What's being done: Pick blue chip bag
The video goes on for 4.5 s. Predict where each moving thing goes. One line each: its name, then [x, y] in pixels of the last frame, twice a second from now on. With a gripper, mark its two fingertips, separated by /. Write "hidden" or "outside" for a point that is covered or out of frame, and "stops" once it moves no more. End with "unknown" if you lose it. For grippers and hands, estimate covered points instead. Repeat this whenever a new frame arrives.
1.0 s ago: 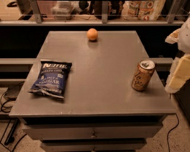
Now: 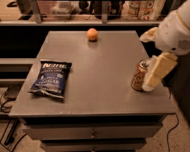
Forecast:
blue chip bag: [52, 79] [52, 79] [52, 79] [52, 79] [52, 79] [52, 79] [52, 79] [52, 78] [51, 77] [58, 66]
robot gripper: [146, 89]/[141, 39] [117, 87]/[112, 38] [101, 87]/[97, 39] [88, 87]/[88, 41] [66, 89]/[69, 46] [47, 93]/[51, 52] [41, 95]/[45, 59] [40, 93]/[44, 65] [45, 86]/[47, 69] [52, 69]/[54, 58]

